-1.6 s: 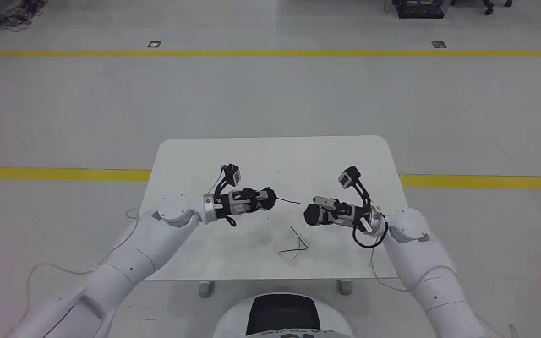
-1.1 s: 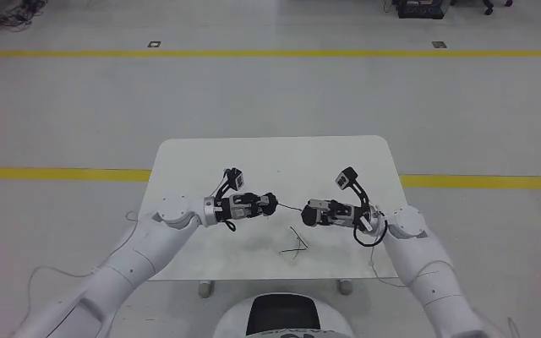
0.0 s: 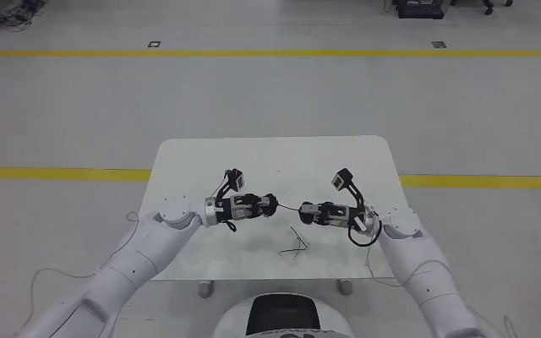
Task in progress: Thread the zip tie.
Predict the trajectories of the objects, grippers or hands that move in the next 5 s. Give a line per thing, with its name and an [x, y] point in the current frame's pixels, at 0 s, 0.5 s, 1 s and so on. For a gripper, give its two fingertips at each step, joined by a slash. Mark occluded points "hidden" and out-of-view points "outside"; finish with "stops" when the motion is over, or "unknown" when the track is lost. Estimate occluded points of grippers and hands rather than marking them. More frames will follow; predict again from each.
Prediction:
black zip tie: [286, 207] [286, 207] [286, 207] [286, 206] [285, 214] [284, 218] [281, 216] stops
robot's left gripper: [277, 202]/[277, 202] [277, 203]/[277, 202] [277, 203]/[277, 199] [269, 213]/[272, 188] [273, 225]/[273, 197] [274, 228]/[275, 198] [278, 220]/[282, 196] stops
robot's right gripper: [300, 209]/[299, 212] [299, 210]/[299, 210] [299, 210]/[299, 210] [301, 210]/[300, 210] [301, 217]/[301, 217] [299, 221]/[299, 221] [296, 217]/[296, 217] [294, 214]/[294, 215] [292, 217]/[292, 218] stops

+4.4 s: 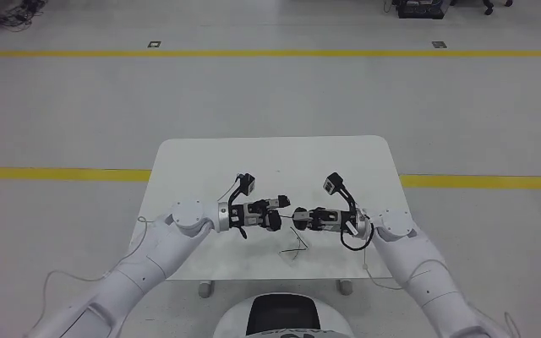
robot's left gripper: [279, 222]/[286, 200] [277, 219]/[283, 197] [280, 222]/[287, 200] [284, 218]/[289, 205] [286, 217]/[288, 206] [287, 217]/[289, 207] [288, 217]/[290, 209] [289, 215]/[289, 213] stops

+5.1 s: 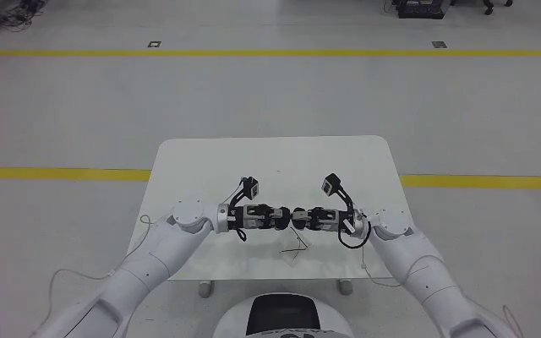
black zip tie: [279, 217] [279, 218] [279, 218] [279, 218] [279, 218] [279, 218] [274, 215] [263, 210] [252, 204] [245, 201] [245, 201]
robot's left gripper: [290, 217]/[290, 214] [290, 217]/[290, 215] [290, 218]/[290, 215] [290, 217]/[290, 216] [290, 217]/[290, 216] [290, 217]/[290, 216] [290, 215]/[290, 215] [258, 195]/[258, 194] stops
robot's right gripper: [291, 217]/[291, 217] [291, 217]/[291, 217] [291, 217]/[291, 217] [291, 217]/[291, 218] [291, 218]/[291, 218] [296, 209]/[294, 221] [303, 205]/[298, 225] [303, 205]/[298, 225] [303, 205]/[298, 225] [285, 225]/[305, 220] [284, 233]/[305, 222]

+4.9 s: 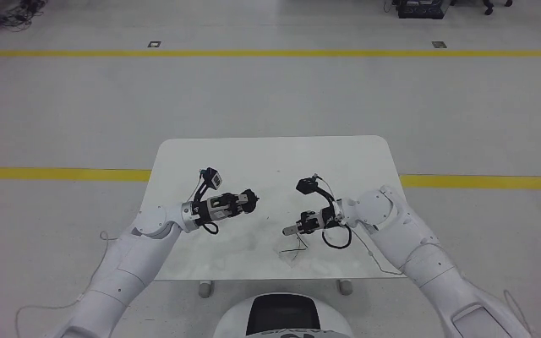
black zip tie: [245, 201] [245, 201] [245, 201] [245, 201] [241, 202] [228, 206] [217, 209] stops
robot's left gripper: [256, 197]/[256, 197] [256, 197]/[256, 197] [256, 197]/[256, 197] [256, 197]/[256, 197] [250, 199]/[250, 198] [227, 204]/[227, 204] stops
robot's right gripper: [284, 233]/[305, 222] [284, 241]/[306, 220] [283, 243]/[305, 220] [283, 243]/[305, 220] [283, 243]/[305, 220] [282, 243]/[305, 220] [289, 252]/[307, 218] [288, 260]/[303, 223] [286, 265]/[298, 226] stops

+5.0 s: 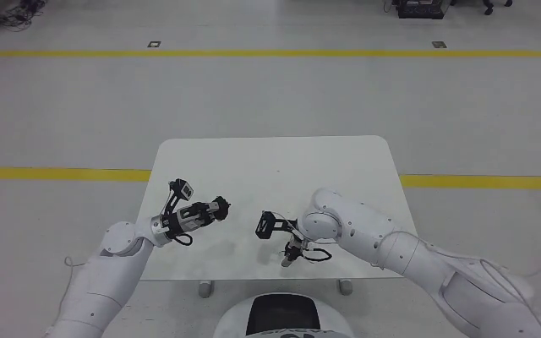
robot's right gripper: [283, 267]/[296, 227] [283, 271]/[295, 230] [282, 271]/[294, 230] [284, 269]/[296, 229] [288, 255]/[293, 241] [288, 253]/[292, 243] stops

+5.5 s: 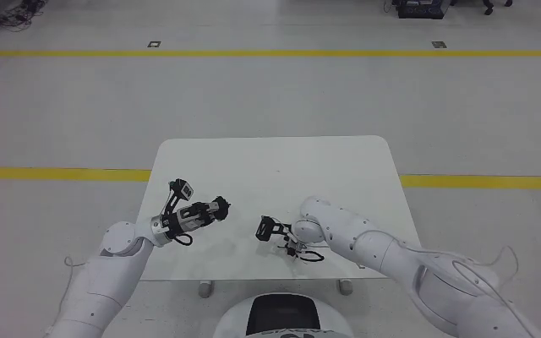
black zip tie: [217, 209] [217, 209] [217, 209] [217, 209] [217, 209] [217, 209] [224, 213] [233, 218] [240, 221] [244, 223] [249, 225]
black zip tie: [291, 248] [291, 248] [289, 247] [285, 242] [279, 235] [273, 229] [275, 221] [278, 212] [280, 208] stops
robot's left gripper: [227, 204]/[227, 204] [227, 204]/[227, 204] [227, 204]/[227, 204] [227, 204]/[227, 204] [227, 204]/[227, 204] [227, 204]/[227, 204] [227, 204]/[227, 204] [236, 209]/[236, 209] [253, 219]/[253, 218] [253, 217]/[253, 217] [259, 220]/[259, 219]
robot's right gripper: [288, 253]/[291, 242] [289, 252]/[292, 243] [290, 247]/[290, 247] [285, 244]/[285, 244] [283, 239]/[283, 238] [274, 233]/[274, 233] [275, 217]/[275, 217] [276, 212]/[276, 212] [283, 205]/[284, 205] stops

